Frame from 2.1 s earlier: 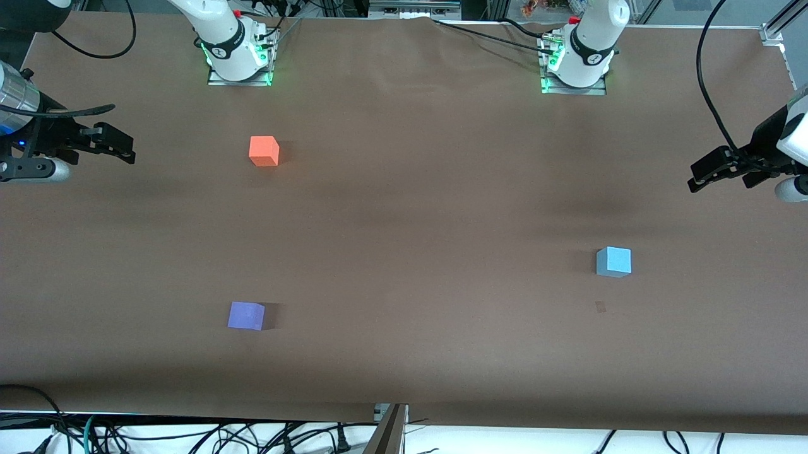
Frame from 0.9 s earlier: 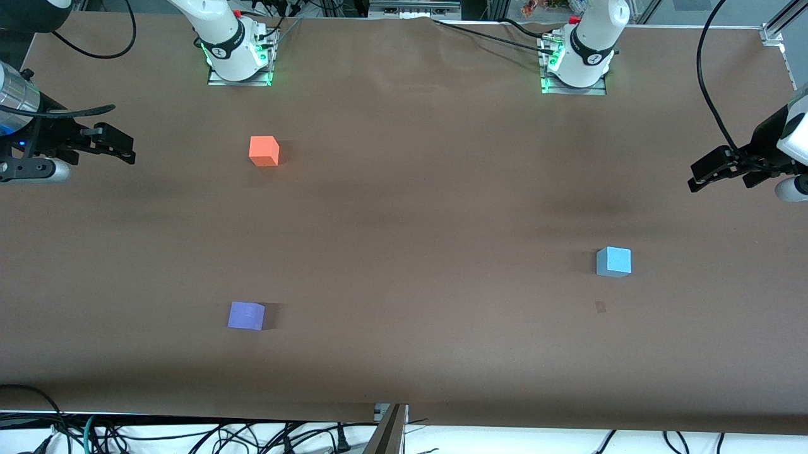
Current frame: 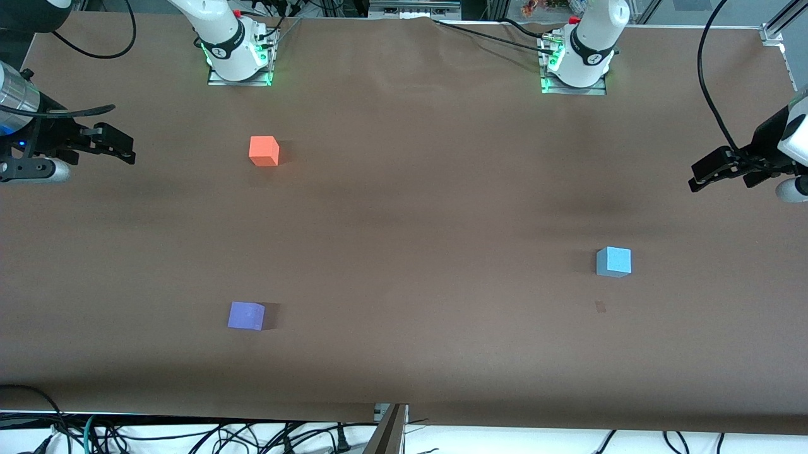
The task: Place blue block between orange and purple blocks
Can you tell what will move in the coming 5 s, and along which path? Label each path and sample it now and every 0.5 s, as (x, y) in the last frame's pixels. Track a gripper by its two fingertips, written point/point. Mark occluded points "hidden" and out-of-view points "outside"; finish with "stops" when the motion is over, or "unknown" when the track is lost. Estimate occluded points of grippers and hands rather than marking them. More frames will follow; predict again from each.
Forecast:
robot's left gripper: (693, 187)/(743, 182) (693, 187)/(743, 182) (689, 191)/(739, 186) (689, 192)/(739, 187) (683, 197)/(732, 192) (657, 219)/(701, 214) (648, 226)/(689, 222) (613, 248)/(648, 245) (600, 260)/(633, 259) (598, 262)/(631, 262) (602, 263)/(623, 264)

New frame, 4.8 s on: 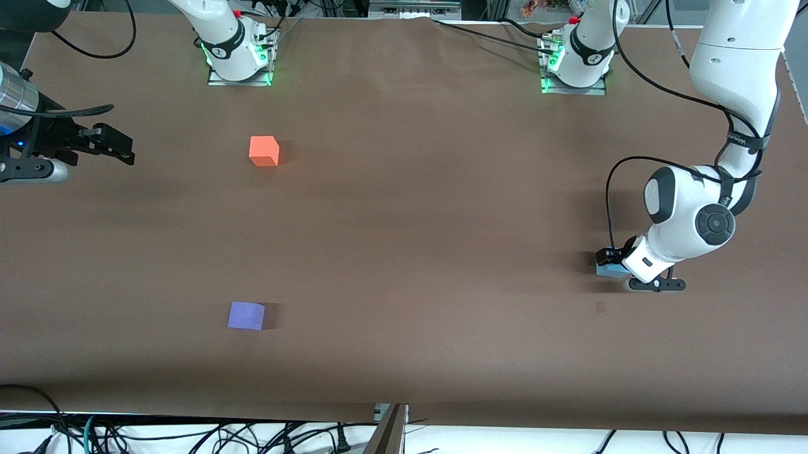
light blue block: (614, 261) (611, 262) (518, 259) (432, 253) (383, 248) hidden hidden hidden hidden hidden hidden
robot's left gripper: (600, 262)/(626, 263) (601, 263)/(621, 265) (536, 263)/(557, 267) (403, 246)/(424, 247) (371, 245)/(392, 244) (417, 276)/(438, 272) (438, 278)/(459, 275) (417, 251)/(438, 248) (399, 247)/(420, 243) (389, 245)/(410, 241) (405, 250)/(440, 240)
robot's right gripper: (79, 161)/(130, 160) (79, 161)/(130, 160) (79, 161)/(130, 160) (78, 161)/(130, 160) (74, 161)/(126, 161) (85, 172)/(135, 171) (108, 190)/(155, 189) (125, 190)/(172, 189) (161, 193)/(207, 194) (183, 209)/(227, 209) (223, 232)/(262, 232)

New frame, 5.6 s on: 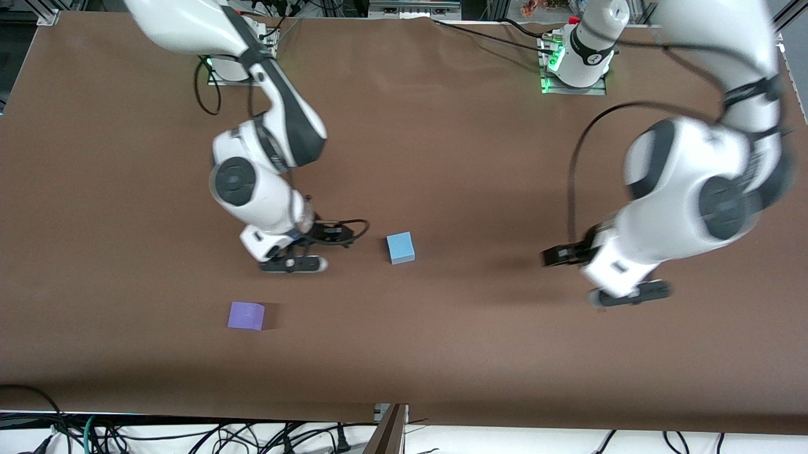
light blue block: (400, 247) (400, 247) (400, 247) (401, 247) (403, 248) (389, 257) (315, 263) (266, 251) (253, 240) (255, 231) (256, 232)
robot's left gripper: (550, 259)/(592, 254) (656, 169)/(703, 164) (697, 172)/(743, 164) (696, 178)/(743, 170) (696, 187)/(740, 180) (711, 187)/(758, 179) stops
robot's right gripper: (310, 245)/(347, 245) (361, 250)/(395, 245) (383, 247)/(416, 239) (386, 247)/(418, 238) (393, 246)/(414, 239) (383, 254)/(402, 249) (306, 261)/(329, 260) (240, 243)/(262, 245) (239, 231)/(259, 230) (245, 227)/(265, 222) (244, 227)/(263, 222)

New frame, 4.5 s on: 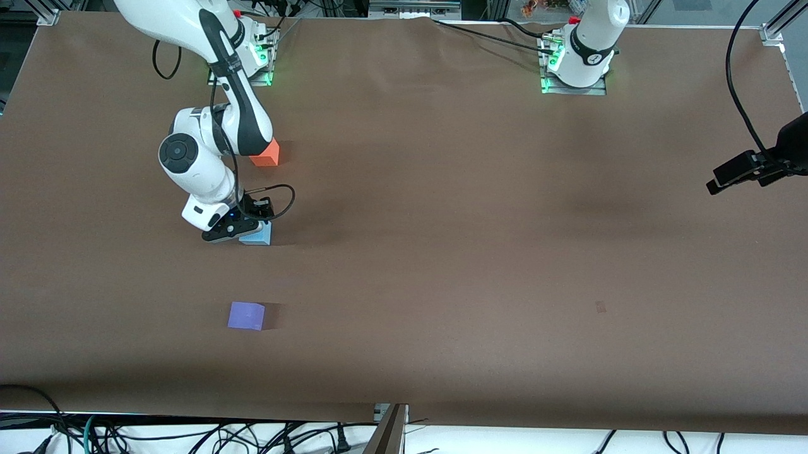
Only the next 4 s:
robot's right gripper: (245, 227)/(265, 222) (244, 227)/(263, 222) (239, 234)/(270, 226) (213, 233)/(249, 224) (164, 216)/(206, 207) (149, 188)/(195, 190) (90, 164)/(142, 168) (69, 143)/(122, 144) (79, 144)/(132, 144)

